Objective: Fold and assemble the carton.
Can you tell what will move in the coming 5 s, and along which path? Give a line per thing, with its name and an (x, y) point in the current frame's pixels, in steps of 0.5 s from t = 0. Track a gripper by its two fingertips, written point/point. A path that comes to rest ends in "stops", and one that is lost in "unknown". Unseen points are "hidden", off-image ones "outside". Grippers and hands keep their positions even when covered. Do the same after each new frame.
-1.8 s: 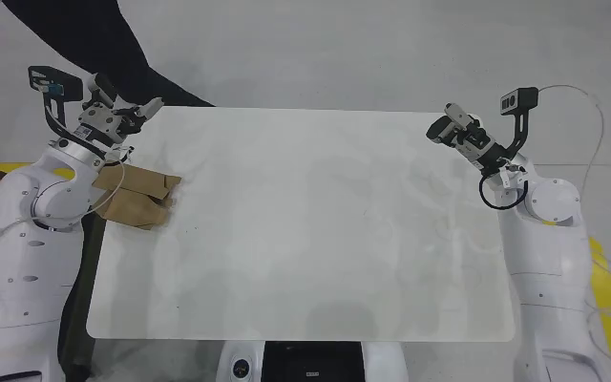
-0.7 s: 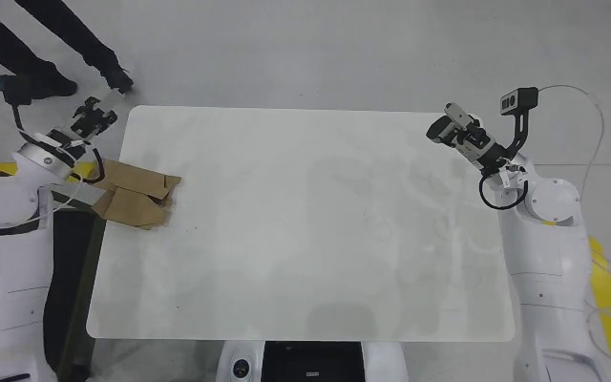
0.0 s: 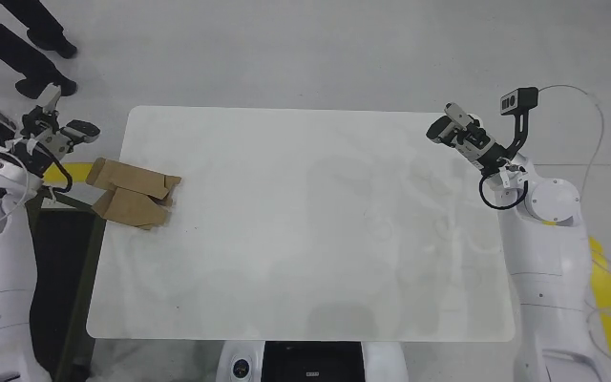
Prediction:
brown cardboard carton: (135, 194) (135, 194) (135, 194) (135, 194) (130, 186) (130, 159) (168, 141) (223, 150) (255, 153) (275, 159) (290, 167)
robot's left gripper: (91, 126)/(53, 85) (53, 159)/(19, 120) (71, 190)/(49, 151) (97, 196)/(80, 157) (100, 176)/(95, 166) (76, 129)/(75, 128) (132, 90)/(132, 90) (208, 95)/(208, 95) (253, 101)/(253, 101) (286, 102)/(286, 102) (300, 109)/(300, 109)
robot's right gripper: (451, 106)/(431, 120) (451, 106)/(431, 120) (451, 106)/(431, 120) (451, 106)/(431, 120) (451, 106)/(431, 120) (451, 106)/(431, 120) (451, 106)/(431, 120) (451, 106)/(431, 120) (429, 115)/(408, 131) (360, 131)/(345, 141) (327, 154)/(312, 156)

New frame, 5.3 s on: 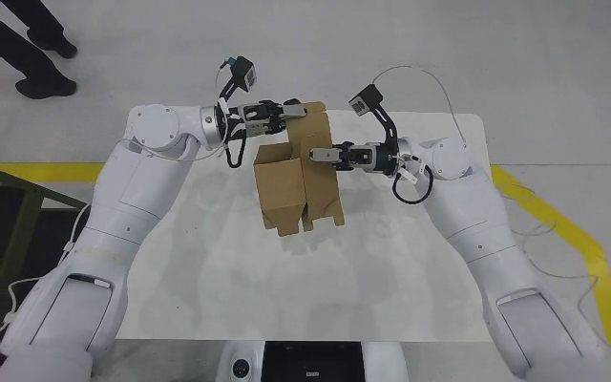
brown cardboard carton: (299, 172) (312, 155) (326, 130) (339, 108) (341, 111) (341, 111) (333, 108) (307, 124) (305, 156) (312, 184) (316, 178)
robot's left gripper: (307, 112)/(307, 112) (308, 112)/(308, 107) (279, 97)/(281, 76) (281, 123)/(285, 104) (288, 136)/(293, 111) (303, 130)/(304, 125) (294, 122)/(294, 122) (263, 125)/(263, 125) (262, 163)/(262, 163) (269, 183)/(269, 183) (266, 185)/(266, 185)
robot's right gripper: (315, 154)/(306, 157) (309, 150)/(308, 151) (328, 124)/(328, 124) (355, 93)/(355, 94) (353, 97)/(353, 97) (358, 99)/(358, 99) (365, 93)/(357, 106) (396, 115)/(379, 130) (375, 157)/(361, 168) (376, 171)/(359, 181) (355, 179)/(353, 181)

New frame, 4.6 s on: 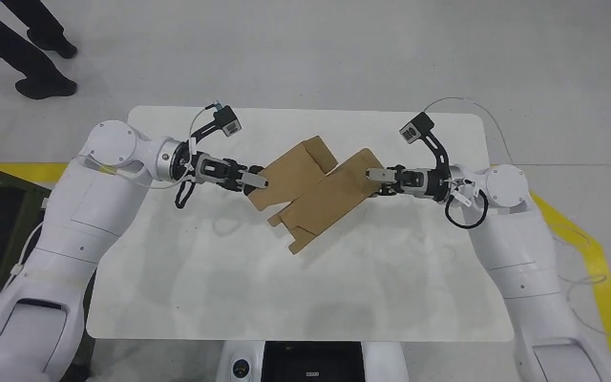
brown cardboard carton: (314, 191) (317, 173) (320, 152) (321, 138) (322, 139) (321, 139) (320, 136) (319, 134) (317, 138) (314, 140) (309, 142)
robot's left gripper: (268, 185)/(268, 185) (264, 182)/(264, 182) (251, 128)/(251, 113) (260, 131)/(254, 103) (264, 139)/(246, 103) (263, 133)/(236, 92) (257, 129)/(233, 91) (260, 135)/(247, 104) (264, 136)/(248, 102) (268, 138)/(253, 105) (269, 129)/(259, 98)
robot's right gripper: (371, 173)/(356, 182) (354, 181)/(354, 181) (365, 148)/(364, 149) (363, 139)/(363, 140) (364, 143)/(364, 144) (360, 147)/(360, 147) (359, 143)/(359, 143) (360, 139)/(360, 139) (358, 145)/(358, 145) (354, 145)/(354, 145) (350, 147)/(350, 147)

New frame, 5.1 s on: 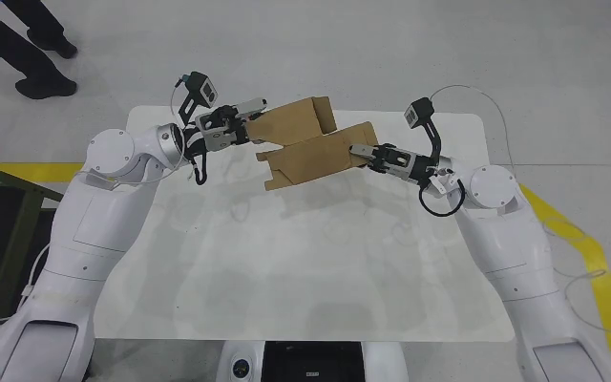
brown cardboard carton: (308, 142) (307, 141) (305, 139) (304, 147) (302, 154) (300, 161) (293, 148) (287, 138) (288, 138) (292, 142) (299, 148)
robot's left gripper: (270, 127)/(262, 100) (272, 127)/(270, 113) (270, 125)/(270, 125) (264, 135)/(264, 135) (279, 153)/(279, 153) (284, 150)/(284, 150) (283, 144)/(283, 143) (269, 126)/(269, 126) (269, 126)/(269, 126) (270, 127)/(270, 127) (288, 148)/(288, 148)
robot's right gripper: (350, 147)/(350, 147) (349, 144)/(349, 145) (348, 146)/(347, 146) (381, 137)/(362, 153) (333, 144)/(324, 152) (322, 138)/(320, 147) (333, 151)/(329, 158) (345, 146)/(335, 158) stops

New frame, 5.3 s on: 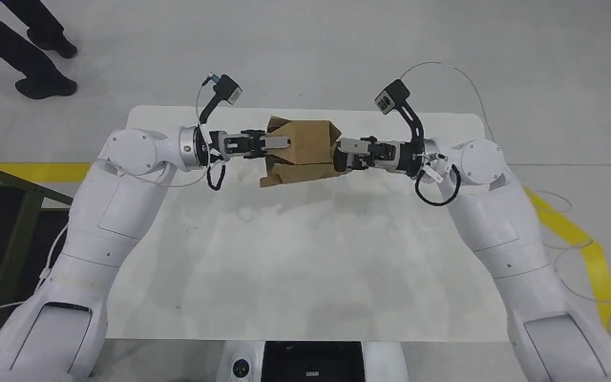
brown cardboard carton: (304, 152) (303, 155) (307, 158) (315, 152) (319, 154) (319, 155) (318, 157) stops
robot's left gripper: (290, 142)/(290, 142) (289, 145)/(289, 145) (291, 148)/(291, 148) (290, 145)/(290, 145) (291, 148)/(291, 148) (291, 148)/(291, 148) (289, 137)/(275, 131) (298, 132)/(265, 116) (311, 143)/(282, 127) (291, 126)/(261, 108) (288, 129)/(263, 112)
robot's right gripper: (342, 144)/(330, 156) (344, 140)/(330, 148) (337, 141)/(322, 151) (336, 131)/(319, 144) (321, 139)/(312, 147) (310, 145)/(308, 147) (310, 147)/(310, 148) (310, 147)/(310, 147) (306, 146)/(306, 146) (315, 143)/(315, 143) (309, 154)/(309, 154)

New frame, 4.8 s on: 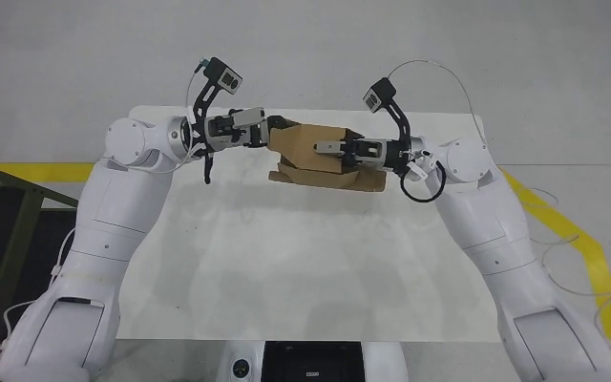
brown cardboard carton: (323, 157) (315, 167) (315, 167) (315, 167) (315, 166) (316, 165) (316, 159) (314, 148) stops
robot's left gripper: (288, 132)/(260, 114) (289, 130)/(263, 112) (289, 128)/(265, 112) (286, 137)/(263, 120) (277, 138)/(256, 119) (276, 153)/(256, 136) (281, 163)/(259, 144) (288, 169)/(266, 150) (266, 148)/(247, 130) (247, 162)/(250, 150) (255, 173)/(266, 165)
robot's right gripper: (314, 146)/(314, 146) (305, 159)/(305, 160) (305, 159)/(305, 160) (305, 159)/(305, 160) (305, 159)/(305, 160) (306, 157)/(306, 157) (306, 151)/(306, 151) (306, 135)/(306, 135) (311, 136)/(311, 136) (315, 133)/(315, 133) (306, 137)/(306, 137)

